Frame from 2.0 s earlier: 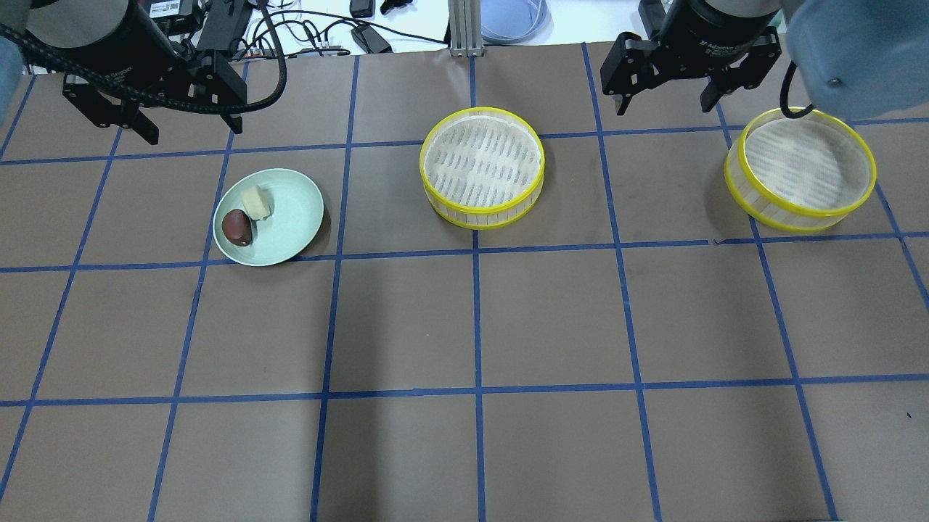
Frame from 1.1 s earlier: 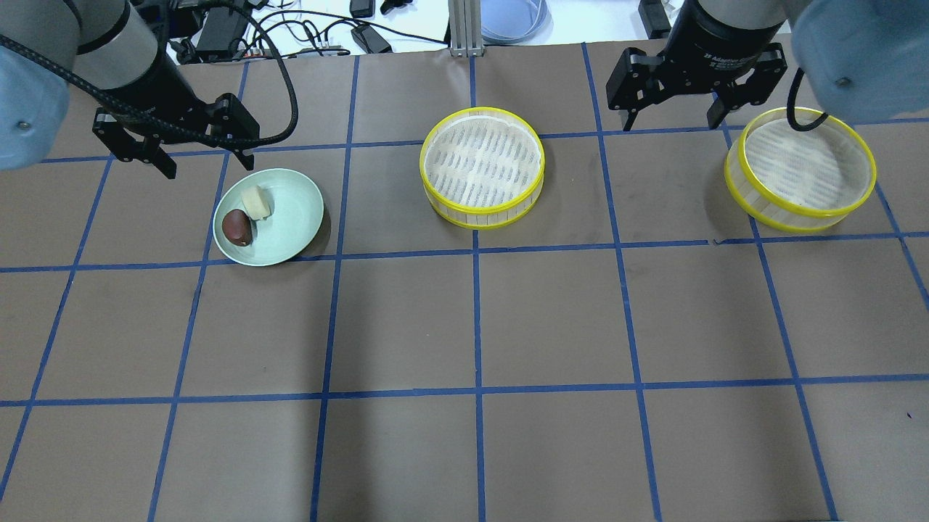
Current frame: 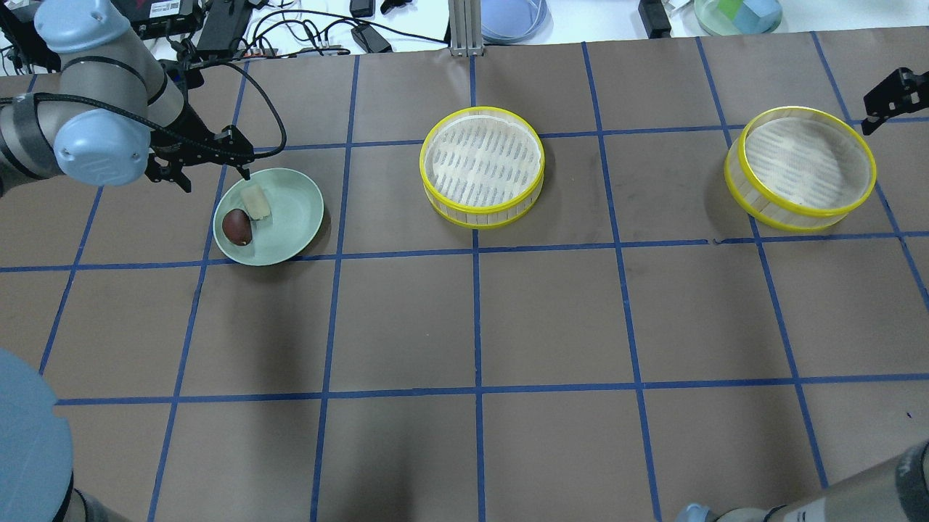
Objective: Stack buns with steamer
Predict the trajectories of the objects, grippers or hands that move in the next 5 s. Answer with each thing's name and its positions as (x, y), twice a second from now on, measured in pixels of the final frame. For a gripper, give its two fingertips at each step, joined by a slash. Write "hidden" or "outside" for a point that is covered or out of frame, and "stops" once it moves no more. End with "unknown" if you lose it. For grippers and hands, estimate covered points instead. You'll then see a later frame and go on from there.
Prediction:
white bun: (257, 202) (257, 202) (257, 202) (277, 178) (324, 133) (406, 134) (435, 150) (441, 158) (444, 160) (448, 167) (446, 170)
yellow-rimmed steamer basket: (800, 170) (800, 170) (800, 170) (800, 170) (802, 171) (808, 180) (815, 169) (813, 155) (760, 134) (668, 116) (631, 114)
robot's left gripper: (191, 186)/(245, 174) (215, 196)/(260, 182) (235, 204)/(273, 190) (250, 184)/(260, 180) (319, 126)/(325, 123) (411, 129)/(415, 127) (436, 149)/(440, 147) (442, 161)/(447, 159) (427, 167)/(462, 150) (431, 166)/(474, 143) (399, 143)/(447, 124)
robot's right gripper: (867, 129)/outside (869, 151)/(926, 153) (851, 166)/(897, 166) (847, 177)/(885, 177) (858, 182)/(872, 183) (869, 178)/(874, 178) (882, 168)/(887, 168) (870, 143)/(875, 143) (784, 123)/(790, 123) (739, 118)/(745, 119) (703, 119)/(709, 120)

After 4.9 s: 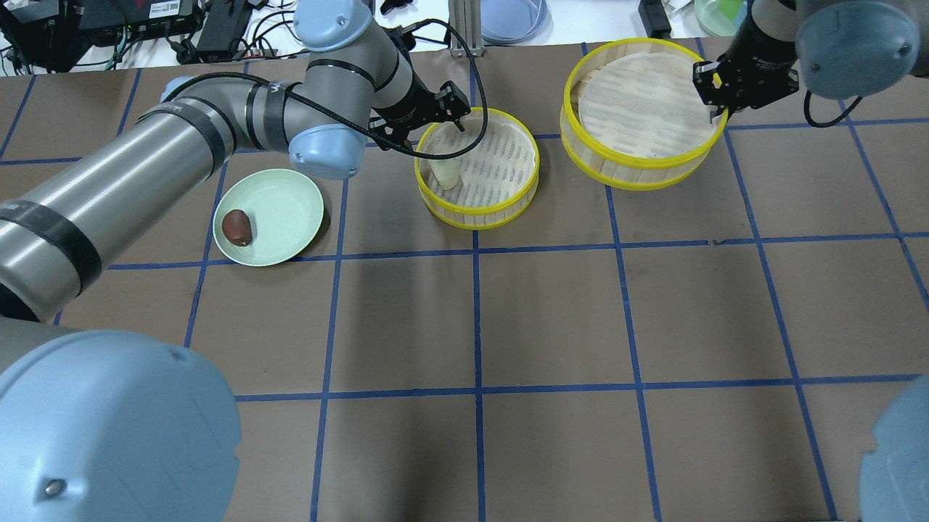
brown bun: (237, 226) (237, 226) (237, 226) (237, 226) (237, 226) (238, 226) (237, 223) (235, 216) (256, 174) (333, 129) (380, 130)
yellow-rimmed steamer basket: (644, 113) (573, 119) (520, 126) (500, 133) (480, 140) (475, 144) (469, 147) stops
robot's left gripper: (414, 147)/(460, 126) (302, 133)/(355, 123) (223, 168)/(276, 163) (200, 206)/(252, 198) (211, 220)/(257, 210) (220, 226)/(258, 218) (233, 226)/(249, 223) (230, 207)/(237, 205) (248, 173)/(253, 171) (331, 119)/(335, 117) (395, 120)/(400, 119)
robot's right gripper: (714, 118)/(720, 118) (634, 129)/(640, 131) (564, 146)/(569, 147) (549, 153)/(554, 154) (540, 157)/(545, 159) (537, 161)/(542, 162) (526, 160)/(532, 162) (512, 144)/(549, 157) (569, 122)/(625, 133) (696, 120)/(770, 125) (677, 143)/(766, 155)

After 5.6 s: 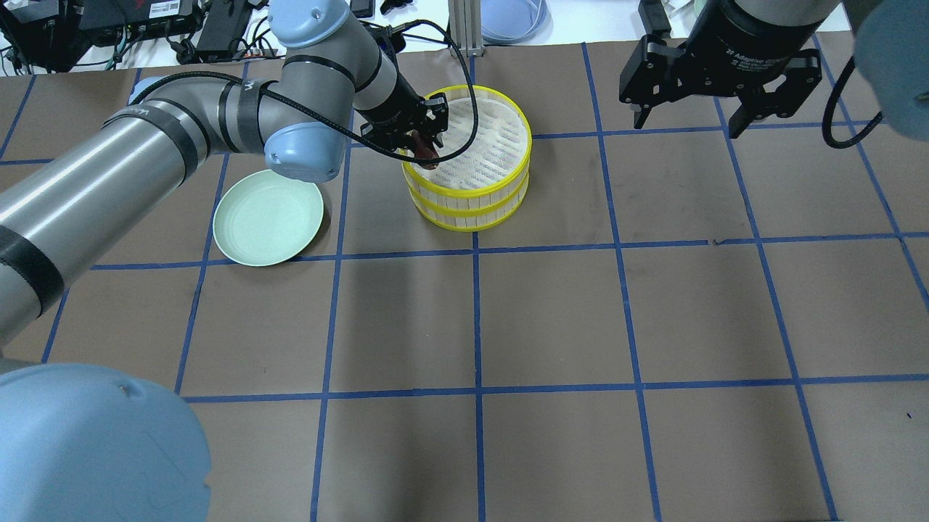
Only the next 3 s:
robot's left gripper: (426, 146)/(435, 143) (405, 153)/(451, 133) (380, 139)/(431, 121) (295, 125)/(356, 117) (216, 126)/(286, 119) (192, 141)/(267, 133) (172, 146)/(249, 136)
robot's right gripper: (641, 123)/(727, 132) (638, 124)/(722, 132) (636, 127)/(720, 135) (634, 106)/(716, 107) (633, 125)/(713, 123) (635, 135)/(716, 132) (632, 138)/(713, 136)

